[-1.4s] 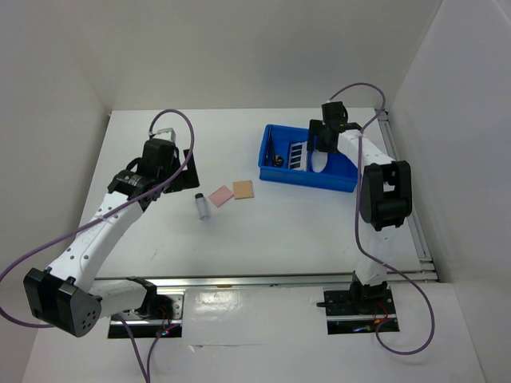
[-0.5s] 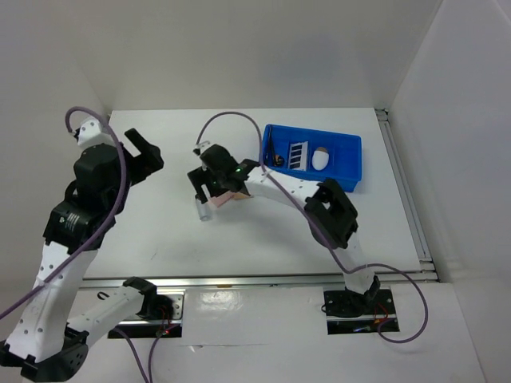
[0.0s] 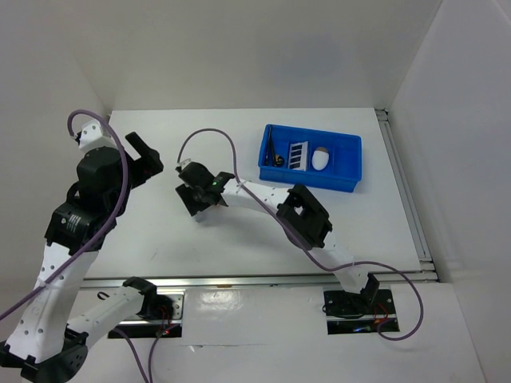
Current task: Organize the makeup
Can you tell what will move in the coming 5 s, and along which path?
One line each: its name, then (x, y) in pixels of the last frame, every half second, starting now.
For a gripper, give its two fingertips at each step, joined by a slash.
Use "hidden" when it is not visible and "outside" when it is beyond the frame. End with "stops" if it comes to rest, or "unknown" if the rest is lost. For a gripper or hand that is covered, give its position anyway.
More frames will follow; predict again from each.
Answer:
small clear bottle with black cap: (202, 206) (213, 190) (225, 173) (277, 146) (330, 154) (323, 164) hidden (327, 167) stops
pink square compact: hidden hidden hidden (221, 195) (221, 195) (221, 195) (221, 195) (221, 195) (221, 195) (221, 195) (224, 185)
robot's left gripper: (128, 166)/(156, 151) (125, 166)/(154, 152) (125, 167)/(154, 153) (155, 167)/(185, 161) (174, 191)/(201, 189) (176, 191)/(202, 188) (160, 174)/(189, 167) (152, 176)/(180, 167) stops
robot's right gripper: (191, 211)/(203, 204) (191, 210)/(202, 203) (193, 210)/(202, 205) (283, 129)/(294, 128) (328, 150)/(337, 152) (317, 149)/(338, 153) (236, 164)/(258, 158) (212, 201)/(231, 187) (210, 203)/(227, 187) (212, 200)/(226, 188) (212, 190)/(227, 177)

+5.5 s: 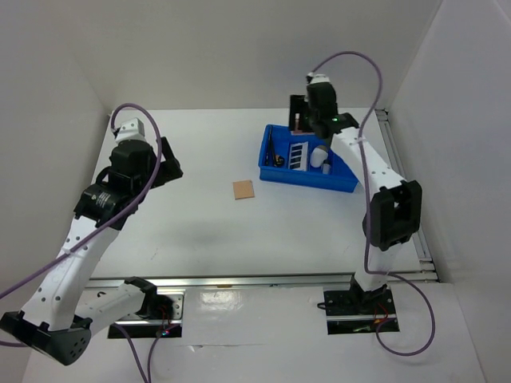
pink square compact: (302, 126) (348, 150) (349, 154) (343, 158) stops
tan square compact: (244, 189) (244, 189) (244, 189) (244, 189) (244, 189) (244, 189) (243, 189) (266, 176) (316, 146) (349, 153) (344, 166)
robot's right gripper: (291, 123)/(313, 123) (342, 146)/(362, 152) (340, 146)/(362, 153) (305, 145)/(320, 146) (223, 188)/(246, 181) (230, 191)/(253, 187) (232, 193)/(253, 189) (232, 190)/(250, 186) (303, 132)/(322, 136) (343, 150)/(360, 156) (337, 146)/(360, 155)

